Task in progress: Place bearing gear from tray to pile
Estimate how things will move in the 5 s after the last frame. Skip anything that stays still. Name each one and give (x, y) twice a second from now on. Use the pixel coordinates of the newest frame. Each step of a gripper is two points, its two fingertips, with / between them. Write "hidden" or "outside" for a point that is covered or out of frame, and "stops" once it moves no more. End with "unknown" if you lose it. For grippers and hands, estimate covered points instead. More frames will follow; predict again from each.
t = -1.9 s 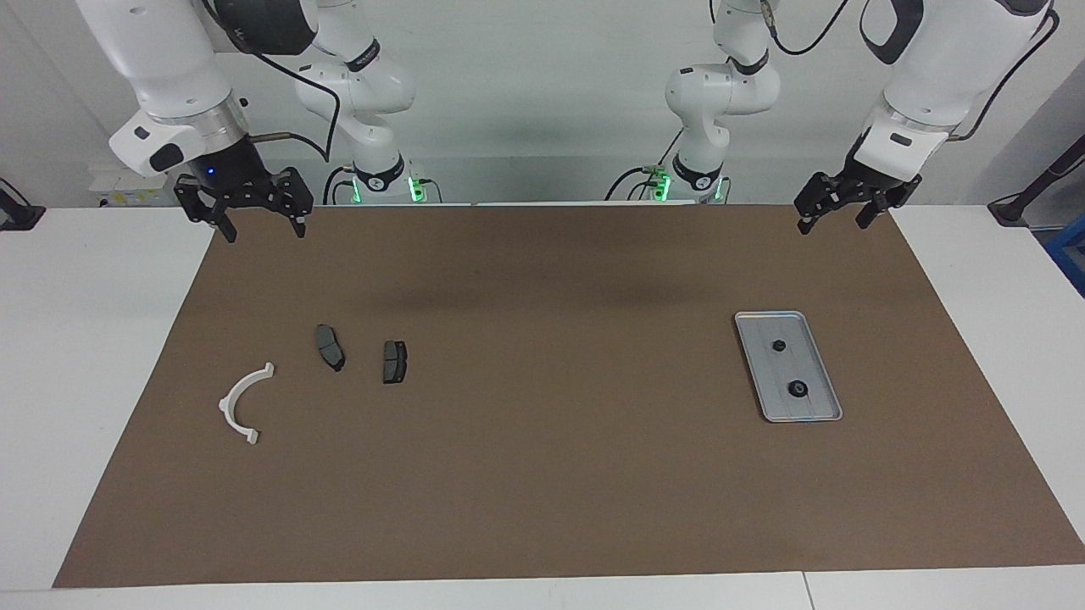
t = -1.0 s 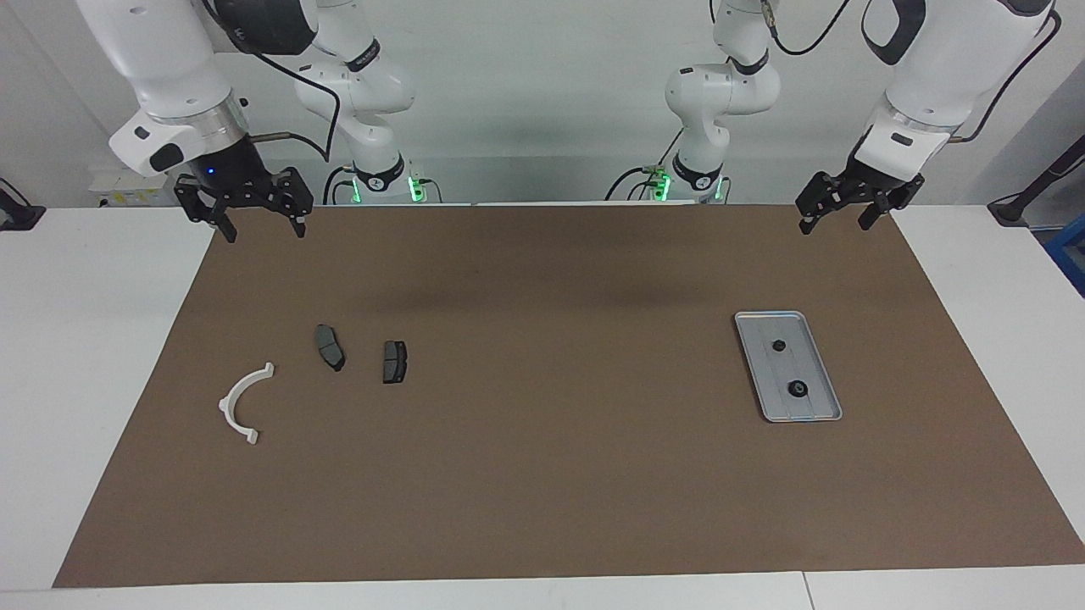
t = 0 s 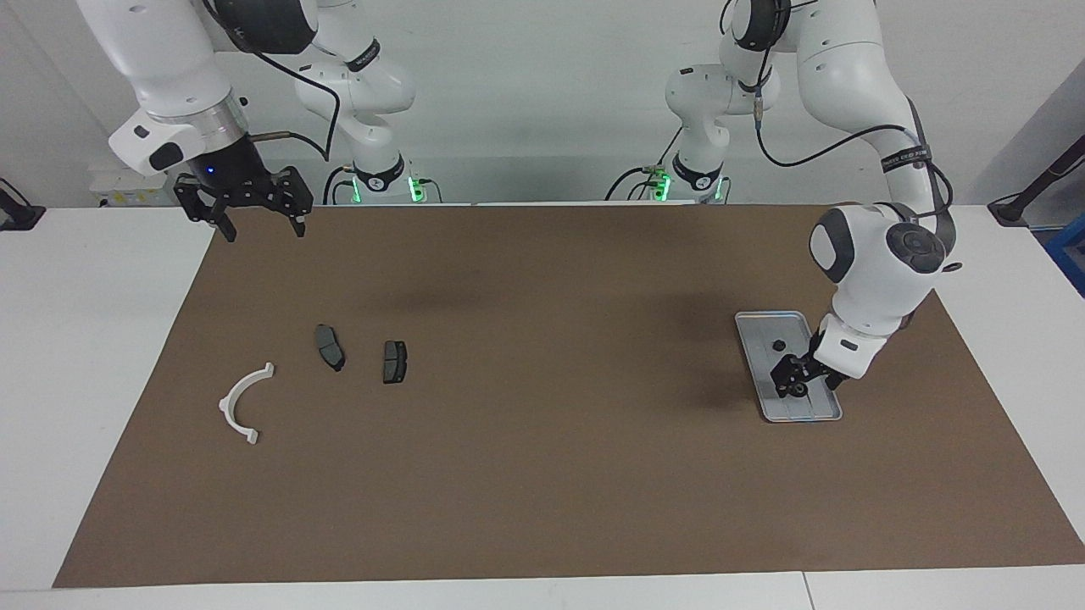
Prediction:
large black bearing gear: (797, 388) (797, 388) (797, 388) (797, 388) (790, 387) (697, 381) (610, 369) (592, 363) stops
robot's left gripper: (784, 392)/(829, 384) (794, 398)/(833, 389) (784, 397)/(814, 390) (783, 395)/(813, 388) (789, 393)/(803, 390) (711, 394)/(725, 387) (586, 369)/(600, 362) (588, 370)/(603, 362) (655, 352)/(698, 341) (765, 349)/(801, 345) (772, 351)/(799, 347)
robot's right gripper: (234, 237)/(298, 233) (244, 240)/(307, 235) (319, 287)/(375, 284) (336, 318)/(389, 317) (336, 318)/(389, 317) (335, 321)/(389, 319) (335, 321)/(388, 320) (335, 321)/(388, 320) (345, 319)/(399, 318) (463, 309)/(513, 315) (538, 327)/(583, 340)

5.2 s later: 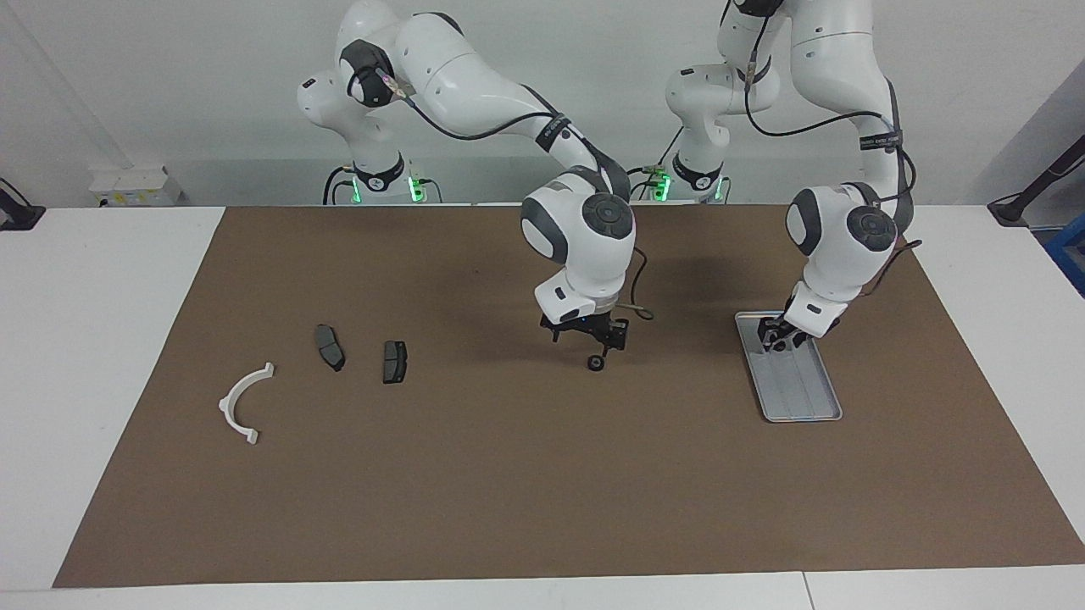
large black bearing gear: (595, 363) (595, 363) (595, 363) (600, 364) (586, 362) (472, 356) (327, 379) (315, 429) (321, 441) (328, 446) (331, 446)
small black bearing gear: (778, 346) (778, 346) (778, 346) (780, 346) (803, 309) (765, 297) (661, 331) (603, 372) stops
robot's left gripper: (768, 349)/(796, 345) (766, 348)/(792, 345) (767, 348)/(788, 345) (777, 348)/(787, 347) (806, 304)/(817, 302) (767, 293)/(778, 290) (652, 336)/(662, 331) (603, 376)/(612, 370) (596, 376)/(605, 370) (642, 373)/(676, 350) (834, 241)/(879, 226)
robot's right gripper: (557, 340)/(602, 354) (574, 352)/(617, 367) (577, 360)/(616, 373) (591, 368)/(610, 375) (588, 369)/(604, 374) (454, 339)/(474, 341) (318, 381)/(341, 377) (316, 434)/(336, 429) (316, 450)/(335, 446) (317, 453)/(341, 447) (347, 422)/(400, 413)

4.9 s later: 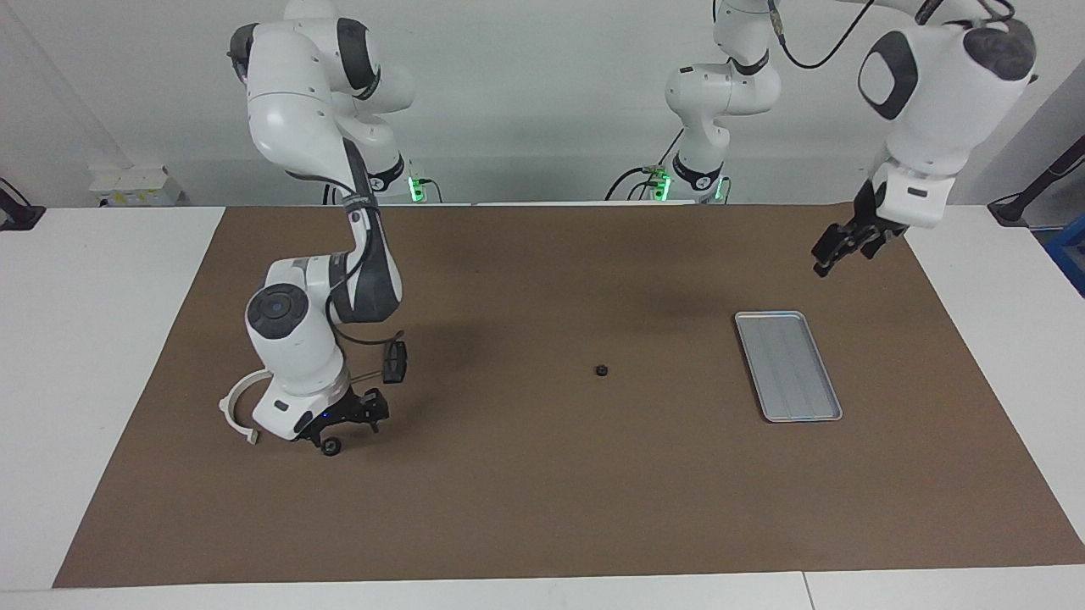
small black bearing gear: (600, 369) (600, 369) (600, 369) (600, 369) (600, 369) (599, 369) (593, 370) (498, 380) (414, 414) (401, 439) (400, 444)
robot's left gripper: (821, 272)/(865, 255) (833, 217)/(881, 204) (829, 218)/(878, 206) (821, 238)/(870, 227) (824, 223)/(875, 212) (819, 219)/(870, 209) (812, 226)/(863, 217) (810, 229)/(862, 220) (797, 228)/(849, 221) stops
robot's right gripper: (320, 443)/(373, 430) (479, 353)/(530, 359) (563, 338)/(609, 349) (570, 355)/(613, 367) (575, 360)/(615, 371) (587, 368)/(606, 373) (591, 369)/(602, 372) (520, 377)/(533, 380) (403, 412)/(417, 412) (395, 442)/(408, 440) (392, 442)/(409, 440)

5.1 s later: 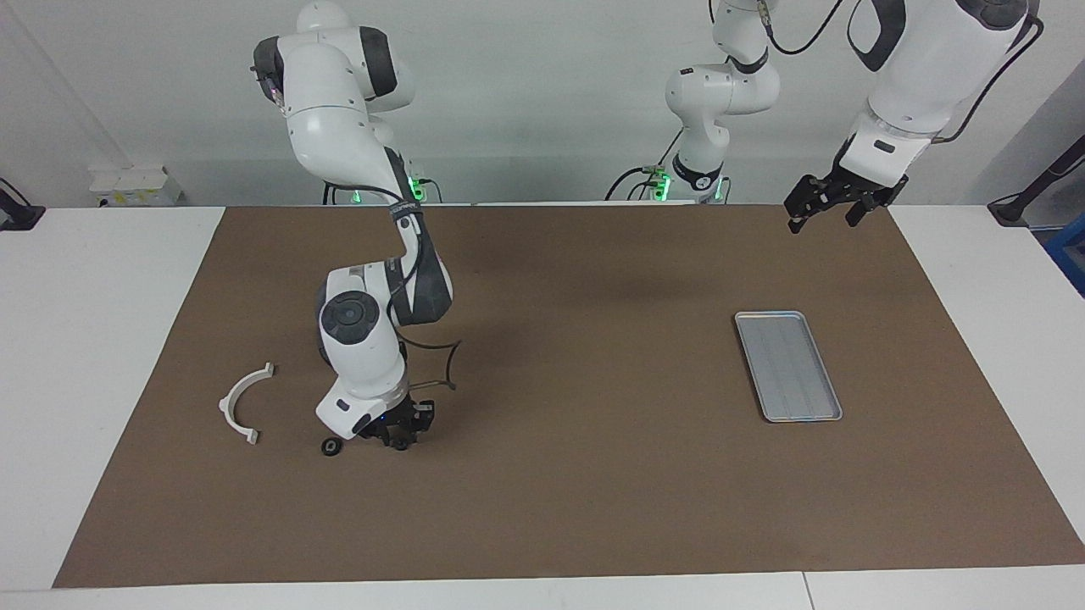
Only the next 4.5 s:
robot's right gripper: (389, 442)/(411, 439) (372, 441)/(423, 435) (357, 442)/(409, 437) (307, 408)/(364, 404) (256, 291)/(318, 288) (243, 220)/(305, 217) (240, 222)/(303, 219) (230, 227)/(295, 225) stops

